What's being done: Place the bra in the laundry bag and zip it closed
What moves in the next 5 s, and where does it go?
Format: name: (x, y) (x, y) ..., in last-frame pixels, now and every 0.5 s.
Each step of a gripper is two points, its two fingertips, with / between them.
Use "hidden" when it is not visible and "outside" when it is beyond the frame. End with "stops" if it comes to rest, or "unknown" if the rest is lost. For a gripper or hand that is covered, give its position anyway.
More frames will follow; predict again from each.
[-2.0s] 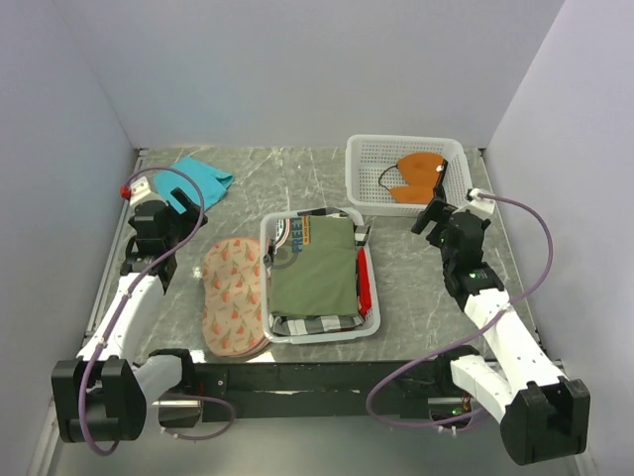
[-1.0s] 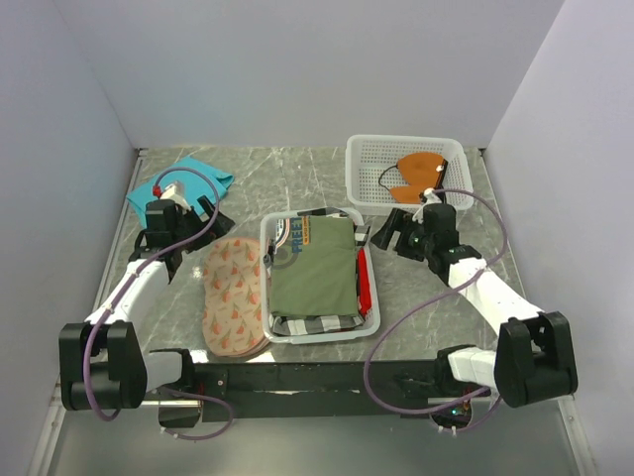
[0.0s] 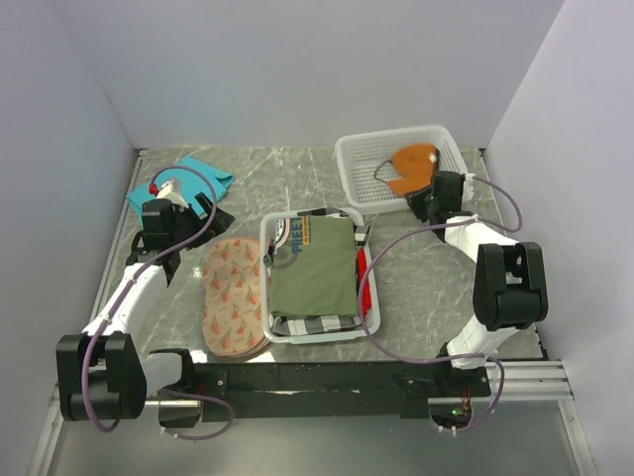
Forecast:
white perforated basket: (402, 169) (402, 173) (433, 189) (439, 181) (440, 176) stops
orange bra: (411, 170) (388, 181) (417, 197) (421, 188) (422, 182) stops
white basket of folded clothes: (319, 276) (319, 276) (319, 276) (319, 276) (319, 276) (319, 276) (319, 276) (319, 276) (319, 276) (318, 259) (311, 212)
robot's left gripper: (209, 231)/(232, 218) (209, 230)/(232, 217) (211, 231)/(234, 218) (212, 227)/(235, 214) (213, 228)/(236, 216) (235, 241)/(260, 235) (242, 275)/(268, 268) (248, 277)/(274, 270) (263, 272)/(271, 270) (270, 255)/(274, 254) (267, 213)/(270, 212)
robot's right gripper: (407, 198)/(409, 202) (420, 205)/(420, 207) (443, 220)/(444, 222) (446, 209)/(446, 211) (447, 194)/(446, 210) (417, 181)/(430, 201) (379, 242)/(390, 248) (364, 258)/(373, 261) (361, 259)/(363, 259) (360, 243)/(362, 244) (349, 192)/(351, 193)

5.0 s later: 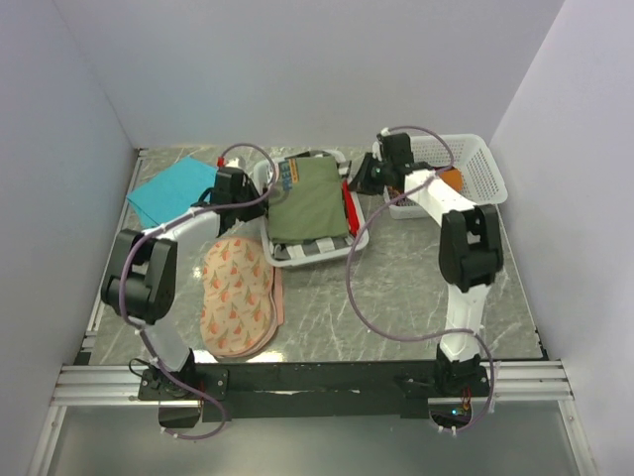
white basket of folded clothes: (310, 208) (303, 189) (303, 193) (302, 197) (299, 199) (293, 196) (294, 188) (289, 185) stops
robot's left gripper: (266, 210)/(269, 209) (260, 190)/(263, 188) (260, 196)/(263, 194) (259, 199)/(262, 197) (257, 202)/(260, 201) (249, 207)/(252, 205) (259, 216)/(266, 212) (272, 223)/(284, 217) (279, 239)/(305, 232) (246, 226)/(275, 218) (233, 235)/(260, 226)
robot's right gripper: (347, 189)/(349, 190) (335, 166)/(338, 167) (344, 168)/(358, 174) (355, 249)/(364, 255) (347, 236)/(354, 242) (345, 216)/(345, 216) (355, 189)/(356, 190) (347, 164)/(350, 166) (347, 159)/(363, 167) (308, 227)/(324, 229) (302, 241)/(318, 244)

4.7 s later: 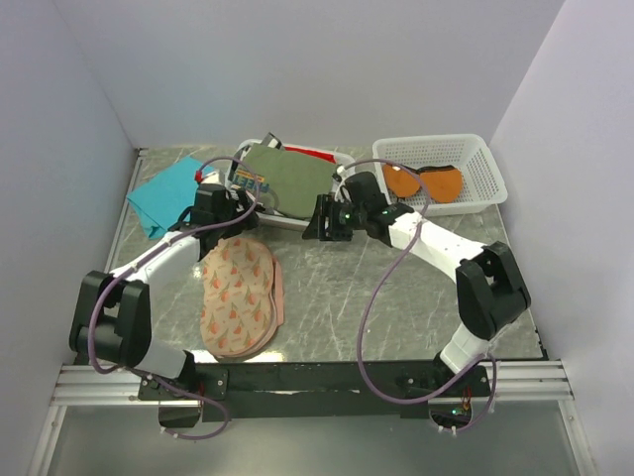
white basket of folded clothes: (290, 185) (288, 180) (283, 170) (280, 161) stops
peach patterned laundry bag: (241, 297) (241, 297) (241, 297) (241, 297) (241, 297) (241, 297) (241, 297) (242, 297) (243, 297) (276, 290) (327, 277)
robot's left gripper: (230, 229)/(258, 219) (237, 235)/(264, 226) (242, 221)/(268, 212) (236, 209)/(261, 200) (235, 205)/(259, 195) (227, 215)/(253, 205) (222, 265)/(249, 253) (214, 285)/(241, 270) (219, 286)/(247, 272) (234, 273)/(263, 264) (269, 269)/(299, 266)
robot's right gripper: (304, 236)/(320, 238) (305, 235)/(322, 239) (304, 214)/(321, 218) (295, 197)/(312, 201) (291, 198)/(308, 202) (301, 226)/(318, 229) (290, 288)/(302, 287) (272, 306)/(281, 305) (277, 312)/(277, 312) (314, 288)/(314, 288) (365, 276)/(365, 276)

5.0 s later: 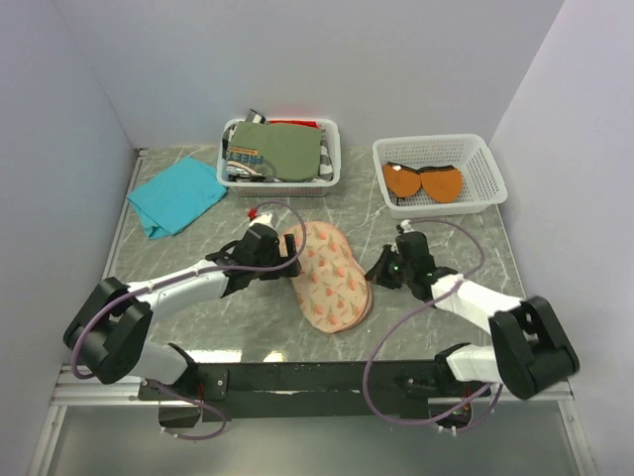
peach patterned laundry bag: (328, 277) (333, 275) (334, 275) (333, 275) (327, 275) (307, 278) (297, 281) (297, 281) (298, 281) (290, 281) (282, 279)
robot's left gripper: (269, 269)/(299, 266) (275, 261)/(304, 258) (275, 260)/(305, 257) (267, 253)/(297, 248) (227, 243)/(256, 229) (200, 256)/(229, 240) (215, 253)/(245, 239) (252, 277)/(281, 269) (253, 274)/(282, 264) (234, 266)/(261, 254) (228, 258)/(255, 245)
robot's right gripper: (365, 276)/(365, 276) (369, 279)/(379, 282) (364, 281)/(370, 282) (357, 277)/(357, 277) (295, 274)/(295, 274) (251, 290)/(259, 286) (296, 264)/(309, 262) (337, 259)/(350, 261) (337, 268)/(350, 270) (327, 277)/(341, 278) (319, 278)/(333, 279)

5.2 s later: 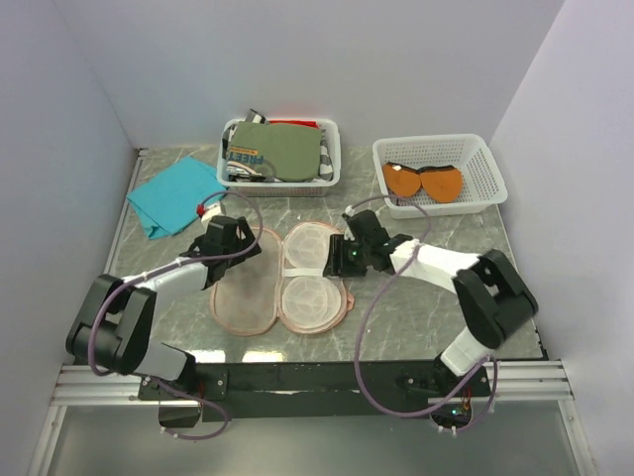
orange bra: (422, 182) (422, 182) (422, 182) (422, 182) (422, 182) (424, 182) (418, 180) (412, 165) (429, 150) (412, 142) (348, 230)
robot's left gripper: (229, 256)/(256, 244) (237, 220)/(264, 211) (245, 231)/(272, 227) (243, 236)/(271, 232) (243, 241)/(271, 237) (241, 240)/(269, 235) (238, 239)/(266, 234) (238, 236)/(266, 231) (240, 235)/(268, 230) (240, 233)/(267, 227) (223, 230)/(251, 221)
robot's right gripper: (324, 273)/(339, 274) (411, 154)/(439, 172) (441, 152)/(463, 171) (456, 155)/(477, 174) (453, 158)/(472, 173) (449, 169)/(464, 181) (445, 181)/(445, 181) (437, 132)/(437, 132) (449, 115)/(449, 115) (433, 108)/(433, 108) (362, 186)/(362, 186)

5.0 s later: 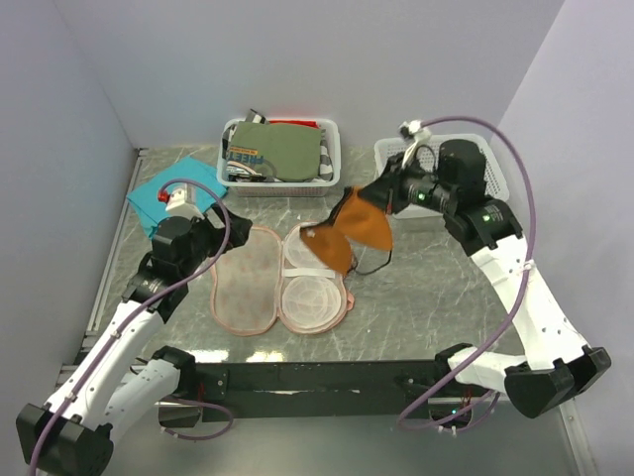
orange bra: (347, 231) (333, 283) (324, 291) (314, 279) (312, 274) (309, 268) stops
robot's left gripper: (222, 230)/(249, 221) (215, 234)/(243, 223) (214, 238)/(243, 227) (215, 243)/(244, 233) (217, 246)/(246, 236) (240, 257)/(266, 250) (265, 266)/(288, 264) (284, 269)/(307, 267) (296, 267)/(306, 266) (291, 264)/(308, 261) (295, 256)/(307, 254)
robot's right gripper: (359, 192)/(359, 192) (334, 247)/(334, 247) (309, 254)/(309, 254) (285, 229)/(285, 229) (280, 238)/(290, 231) (321, 234)/(339, 231) (332, 254)/(348, 254) (337, 255)/(353, 255) (341, 257)/(357, 257) stops

